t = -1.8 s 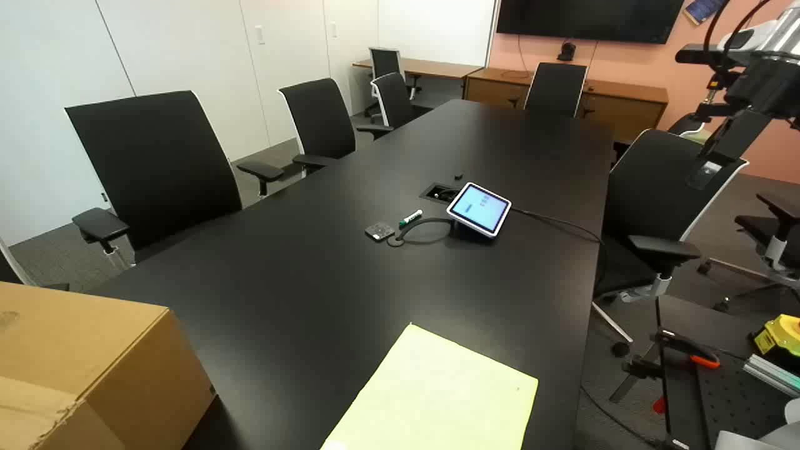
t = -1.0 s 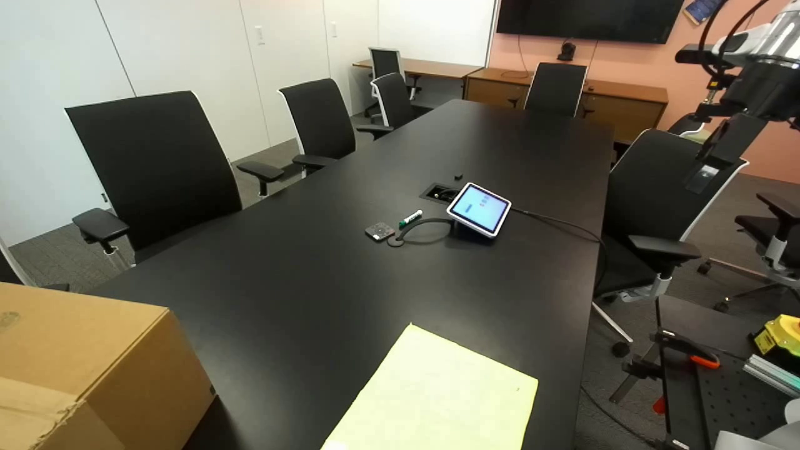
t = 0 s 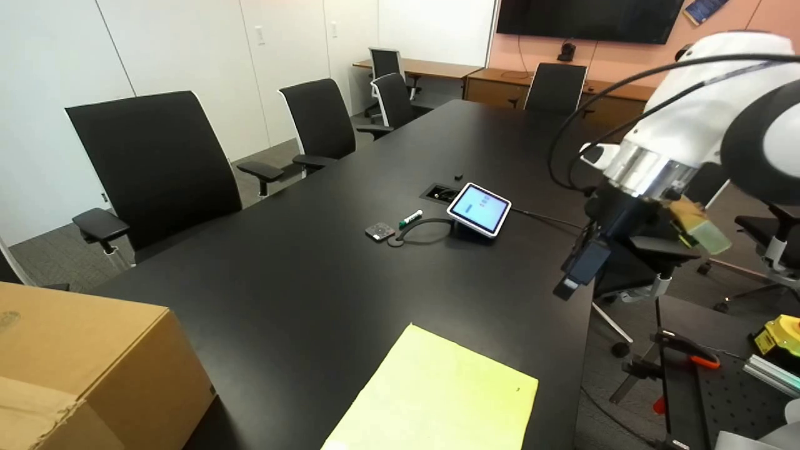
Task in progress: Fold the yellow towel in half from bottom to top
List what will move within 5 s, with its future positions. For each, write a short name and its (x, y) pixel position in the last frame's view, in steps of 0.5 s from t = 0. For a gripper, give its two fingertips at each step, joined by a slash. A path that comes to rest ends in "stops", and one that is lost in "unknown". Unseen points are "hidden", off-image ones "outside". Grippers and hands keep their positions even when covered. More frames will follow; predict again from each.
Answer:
yellow towel: (436, 408) (436, 408) (436, 408) (436, 408) (436, 408) (436, 408) (436, 408) (435, 407) (432, 406) (417, 405) (405, 405)
gripper: (565, 272)/(559, 296) (557, 319)/(547, 344) (547, 338)/(542, 366) (536, 360)/(531, 387) (532, 374)/(528, 402) (528, 375)/(525, 404) (526, 378)/(523, 402) (520, 389)/(519, 396) (505, 381)/(505, 384) (477, 362)/(476, 364) (438, 341)/(438, 342)

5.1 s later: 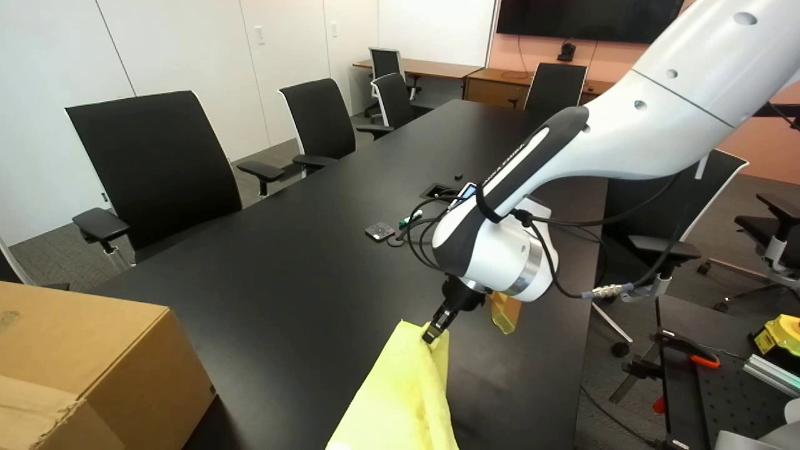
gripper: (429, 338)/(428, 340) (412, 330)/(408, 334) (420, 313)/(405, 329) (460, 349)/(445, 376) (487, 385)/(480, 423) (475, 401)/outside (480, 432)/outside outside outside outside outside

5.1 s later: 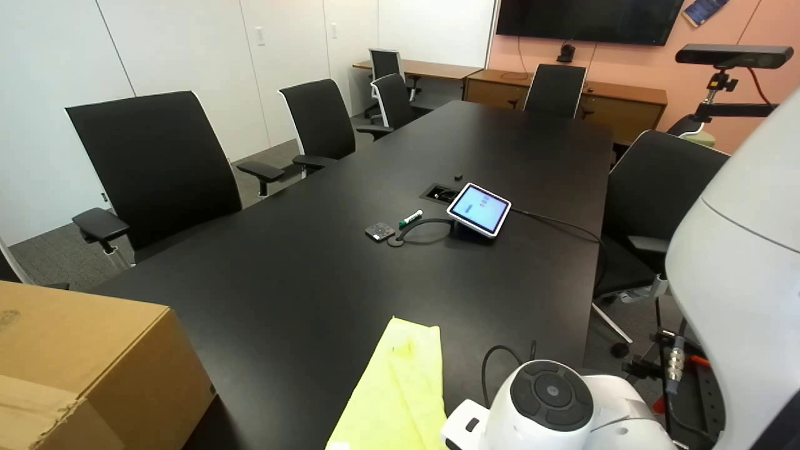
yellow towel: (399, 405) (399, 405) (399, 405) (399, 405) (399, 405) (399, 405) (399, 405) (399, 405) (398, 405) (393, 407) (379, 406)
gripper: outside outside outside outside outside outside outside outside (444, 447)/outside (421, 440)/(421, 445) (384, 444)/(385, 449)

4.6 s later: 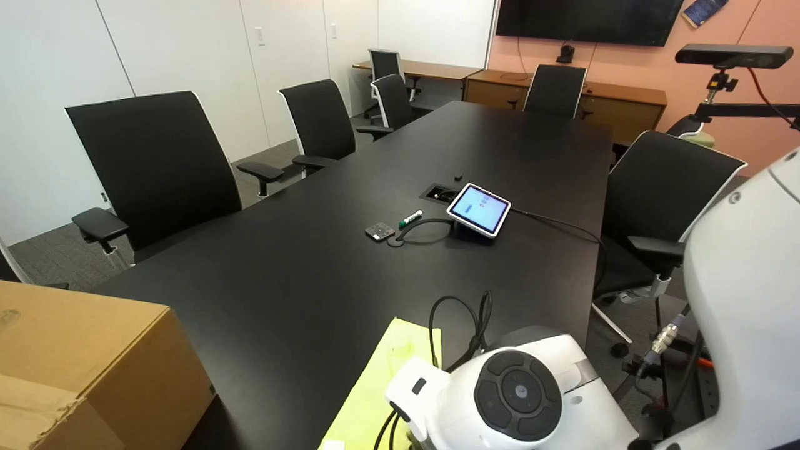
yellow towel: (392, 408) (375, 406) (358, 403) (344, 395) stops
gripper: (413, 440)/(413, 446) (377, 442)/(378, 448) (343, 420)/(344, 425) (310, 386)/(310, 391) (309, 323)/(304, 351) (354, 284)/(343, 319) (409, 284)/(394, 314) (461, 287)/(441, 311) (531, 280)/(514, 301) (594, 246)/(589, 269) (632, 186)/(639, 202)

